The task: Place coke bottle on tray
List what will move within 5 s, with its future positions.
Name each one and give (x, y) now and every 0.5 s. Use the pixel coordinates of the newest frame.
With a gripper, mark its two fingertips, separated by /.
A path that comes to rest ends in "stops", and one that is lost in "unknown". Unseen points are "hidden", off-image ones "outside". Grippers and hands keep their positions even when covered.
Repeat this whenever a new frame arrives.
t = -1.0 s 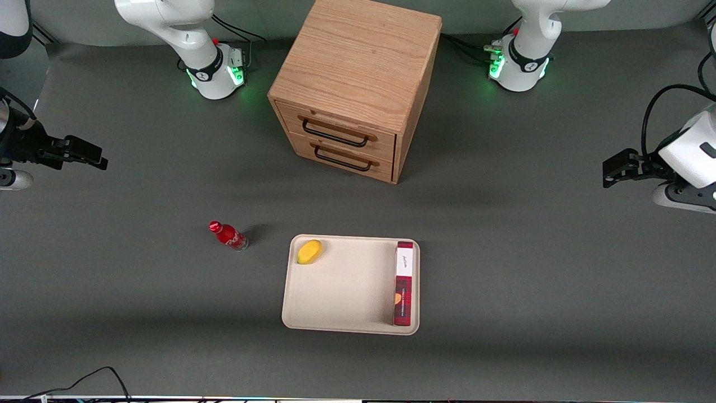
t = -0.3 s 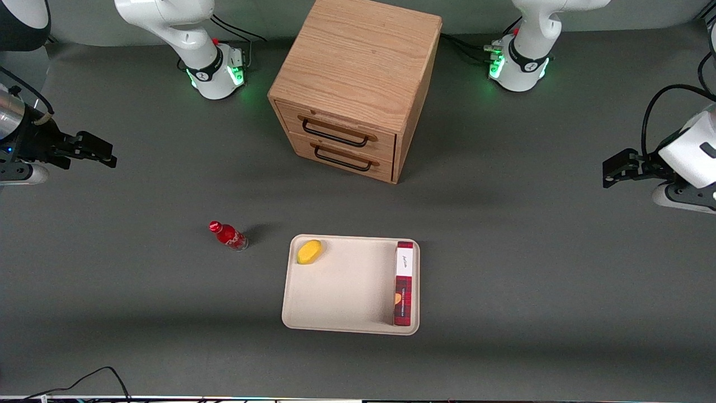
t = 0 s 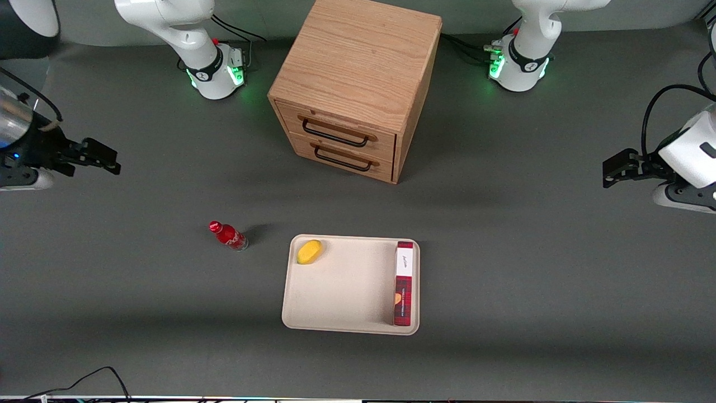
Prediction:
red coke bottle: (228, 236) (228, 236) (228, 236) (228, 236) (228, 236) (228, 236) (228, 236) (218, 232) (173, 211) (159, 210) (216, 250)
gripper: (75, 172)/(118, 170) (149, 203)/(187, 199) (190, 236)/(223, 232) (207, 241)/(237, 235) (210, 233)/(238, 227) (205, 228)/(233, 223) (212, 227)/(222, 225) (202, 224)/(213, 222) (149, 197)/(163, 195) (131, 192)/(145, 191) (195, 240)/(209, 237)

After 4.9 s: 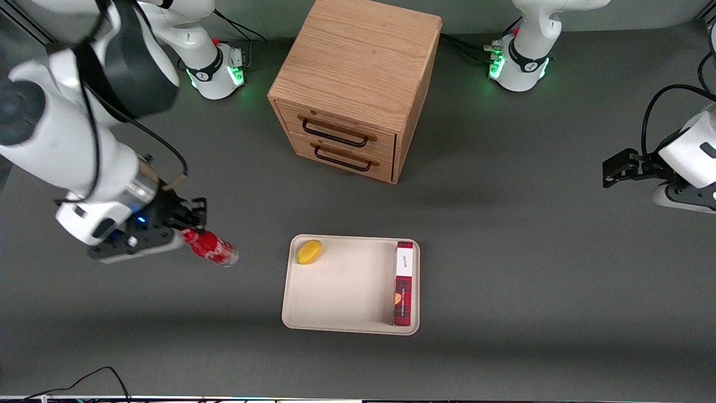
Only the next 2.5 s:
red coke bottle: (210, 246) (259, 276) (275, 286) (291, 296) (299, 301) (299, 301)
gripper: (187, 234)/(201, 231) (241, 267)/(254, 264) (273, 279)/(284, 275) (281, 290)/(292, 287) (278, 294)/(301, 286) (244, 287)/(280, 279)

